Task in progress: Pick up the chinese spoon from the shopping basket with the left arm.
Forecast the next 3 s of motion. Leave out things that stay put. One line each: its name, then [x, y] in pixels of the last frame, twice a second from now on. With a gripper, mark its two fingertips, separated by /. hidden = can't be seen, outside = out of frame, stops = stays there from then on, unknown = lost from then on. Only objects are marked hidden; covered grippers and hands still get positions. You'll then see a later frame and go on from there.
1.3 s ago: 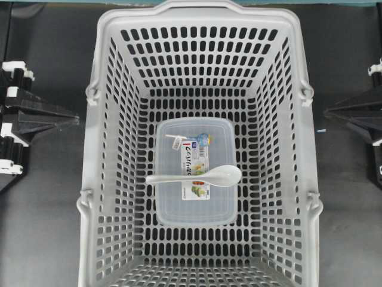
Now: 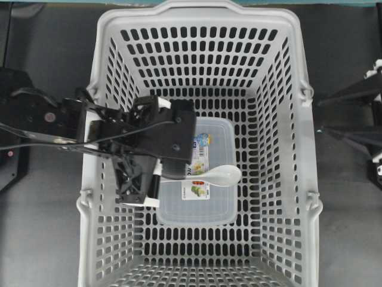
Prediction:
white chinese spoon: [196, 176] hidden hidden [198, 175] [200, 162] [198, 148] [197, 149]
left gripper: [149, 129]/[143, 177] [168, 143]/[162, 186] [178, 162]/[174, 188] [178, 173]/[177, 180] [176, 162]/[176, 169] [172, 148]/[172, 155] [171, 149]/[171, 157]
right gripper: [317, 103]/[318, 130] [317, 97]/[317, 131] [318, 95]/[317, 130] stops

